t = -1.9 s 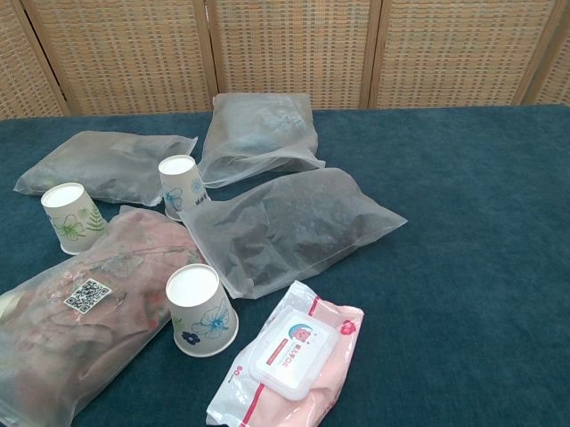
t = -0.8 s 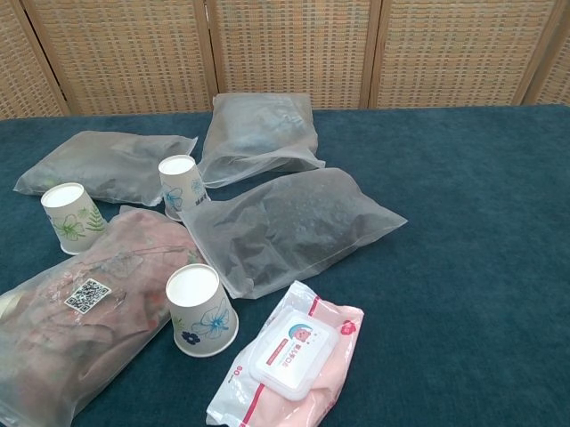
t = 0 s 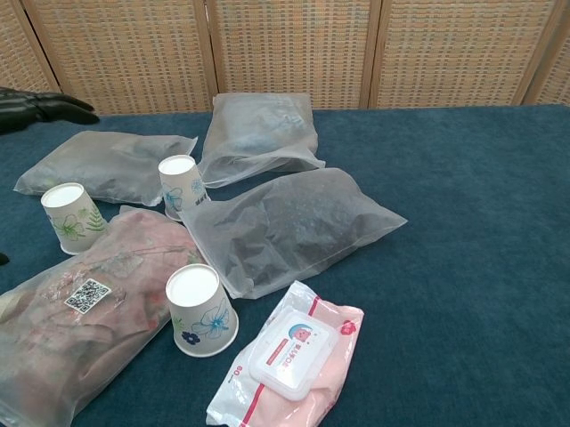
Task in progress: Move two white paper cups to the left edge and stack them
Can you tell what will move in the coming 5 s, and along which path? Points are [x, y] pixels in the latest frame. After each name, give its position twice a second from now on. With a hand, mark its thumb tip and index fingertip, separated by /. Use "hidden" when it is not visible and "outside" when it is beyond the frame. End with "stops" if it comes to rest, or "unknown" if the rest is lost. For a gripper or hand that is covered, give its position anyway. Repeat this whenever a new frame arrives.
white paper cup with blue and navy flowers: [201, 310] [201, 310] [201, 310] [201, 310] [201, 310] [193, 317] [191, 292] [147, 191] [34, 131] hidden [3, 199]
five-fingered robot hand: [7, 260]/[96, 120] [61, 266]/[157, 156] [107, 284]/[195, 205] [139, 303]/[221, 235] [147, 315]/[223, 256] [156, 324]/[207, 277] [156, 300]/[199, 255] [109, 202]/[150, 155] [0, 144]/[23, 94] outside outside

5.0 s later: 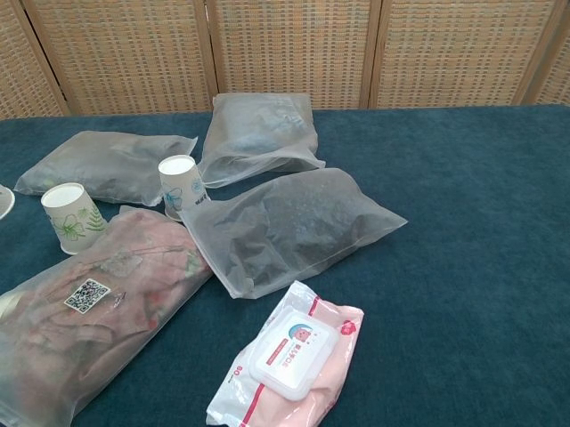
white paper cup with blue and navy flowers: [3, 199] [13, 206] [22, 210] [28, 212] stops
five-fingered robot hand: outside outside [1, 217]/[16, 178] [4, 219]/[26, 177] [2, 213]/[35, 159] [2, 149]/[44, 85] [88, 144]/[129, 84] [155, 162]/[187, 111] [165, 185]/[194, 137] [174, 198]/[198, 157] [169, 201]/[186, 169]

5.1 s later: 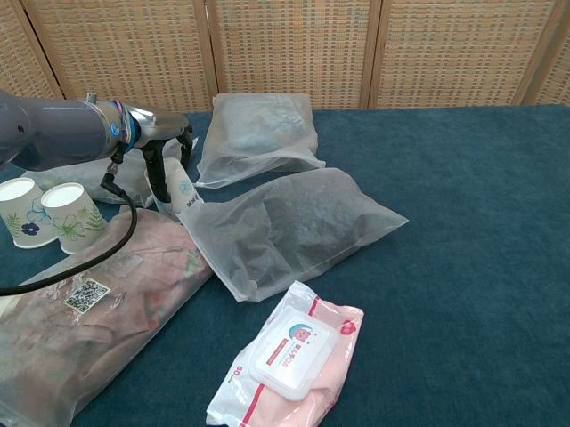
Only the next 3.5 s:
white paper cup with blue flowers and lettering: [173, 189] [185, 160] [112, 113] [20, 139] [16, 159] [21, 164] [26, 167] [26, 167]
five-fingered robot hand: [167, 201]/[183, 171] [178, 170]/[198, 138] [100, 124]/[124, 90] [2, 149]/[30, 115] [0, 169]/[22, 137] [3, 174]/[28, 142] [7, 174]/[49, 124] [4, 124]/[45, 52]

